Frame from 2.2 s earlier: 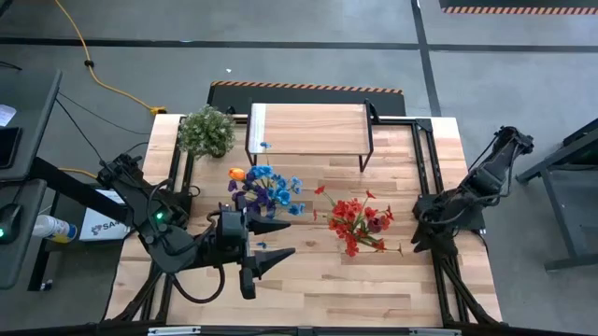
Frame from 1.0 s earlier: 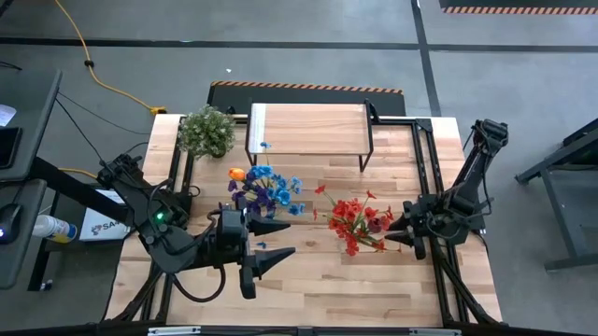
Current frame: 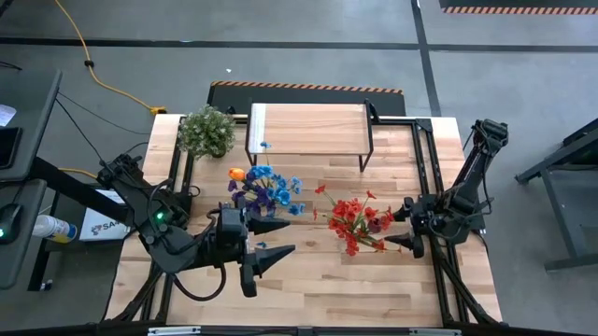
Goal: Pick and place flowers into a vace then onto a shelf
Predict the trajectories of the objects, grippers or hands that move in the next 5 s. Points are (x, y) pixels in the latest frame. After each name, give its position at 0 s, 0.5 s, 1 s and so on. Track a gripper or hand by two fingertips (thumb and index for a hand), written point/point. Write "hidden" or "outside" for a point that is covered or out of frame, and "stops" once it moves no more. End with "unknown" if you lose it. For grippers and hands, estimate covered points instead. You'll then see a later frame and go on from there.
glass vase with red flowers: (356, 223) (356, 223) (356, 223) (356, 223) (356, 223) (356, 223) (356, 223) (356, 223) (356, 222) (358, 214) (366, 203)
robot's right gripper: (384, 239)/(382, 221) (385, 239)/(382, 220) (384, 250)/(379, 229) (373, 248)/(371, 229) (369, 248)/(367, 230) (364, 251)/(362, 230) (351, 249)/(351, 228) (344, 246)/(345, 226) (343, 242)/(345, 225) (344, 238)/(345, 228) (343, 237)/(344, 227)

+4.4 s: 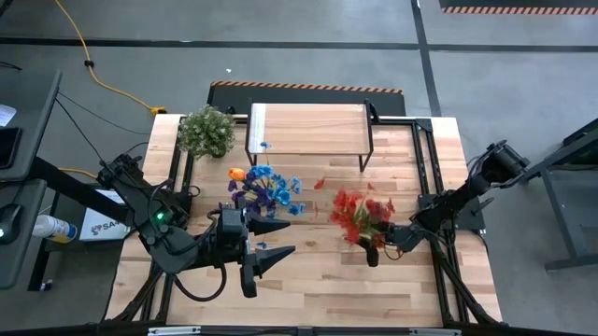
glass vase with red flowers: (356, 217) (365, 206) (373, 195) (384, 181) (388, 133) (370, 106) (357, 97) (347, 91) (347, 91) (348, 93) (349, 95)
robot's right gripper: (344, 239)/(345, 228) (343, 237)/(344, 227) (349, 228)/(349, 217) (362, 196)/(365, 184) (366, 155)/(370, 144) (350, 128)/(355, 118) (342, 111)/(348, 102) (337, 110)/(343, 102) (339, 112)/(344, 104) (338, 118)/(343, 111) (339, 117)/(344, 110)

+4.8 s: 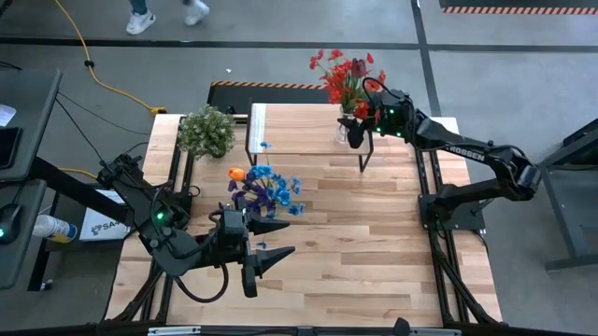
robot's left gripper: (289, 223)/(295, 248) (289, 223)/(295, 248) (289, 223)/(295, 248) (289, 223)/(295, 248) (289, 223)/(295, 248) (289, 223)/(295, 248) (289, 223)/(295, 248) (289, 223)/(295, 248) (289, 225)/(295, 251) (291, 234)/(295, 260) (281, 266)/(283, 294)
robot's right gripper: (338, 118)/(343, 110) (338, 119)/(344, 110) (339, 122)/(345, 113) (341, 123)/(347, 114) (342, 126)/(349, 116) (346, 123)/(352, 114) (350, 125)/(356, 115) (358, 127)/(365, 117) (373, 133)/(380, 123) (385, 149)/(389, 139) (399, 157)/(402, 146)

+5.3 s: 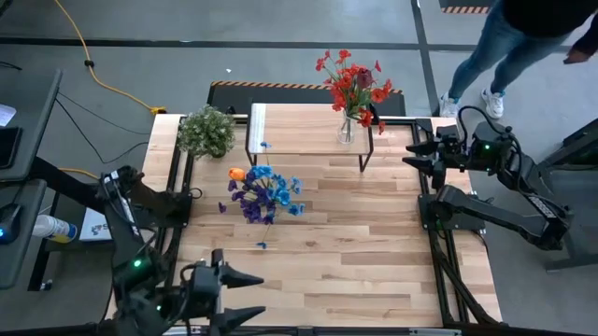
robot's left gripper: (265, 278)/(268, 307) (251, 277)/(258, 298) (242, 276)/(254, 291) (239, 273)/(255, 286) (238, 266)/(254, 273) (242, 249)/(259, 255) (244, 241)/(260, 247) (249, 240)/(265, 246) stops

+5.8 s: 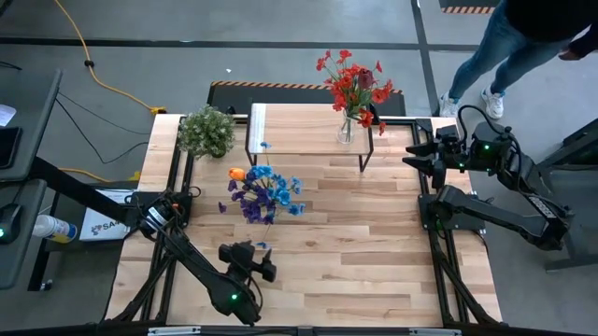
bystander's hand: (562, 51)/(559, 57) (563, 52)/(560, 58) (582, 19)/(584, 24) outside outside outside outside outside outside outside outside
robot's left gripper: (250, 241)/(271, 249) (251, 244)/(271, 254) (259, 239)/(279, 250) (260, 235)/(280, 246) (262, 227)/(281, 238) (261, 219)/(280, 230) (260, 208)/(280, 218) (259, 206)/(280, 215) (261, 200)/(282, 209) (262, 196)/(283, 204) (262, 196)/(282, 202)

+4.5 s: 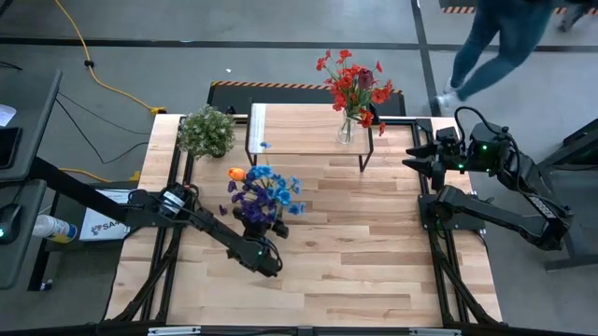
vase with blue and purple flowers: (263, 196) (263, 196) (260, 194) (259, 189) (259, 185) (254, 172) (248, 154) (243, 130) (244, 109) (251, 98) (258, 86)
robot's left gripper: (262, 196)/(283, 204) (262, 196)/(282, 202) (265, 195)/(277, 198) (266, 195)/(278, 198) (267, 187)/(280, 191) (267, 177)/(280, 182) (264, 165)/(277, 170) (261, 140)/(276, 143) (257, 119)/(272, 120) (259, 102)/(274, 102) (261, 98)/(276, 96)

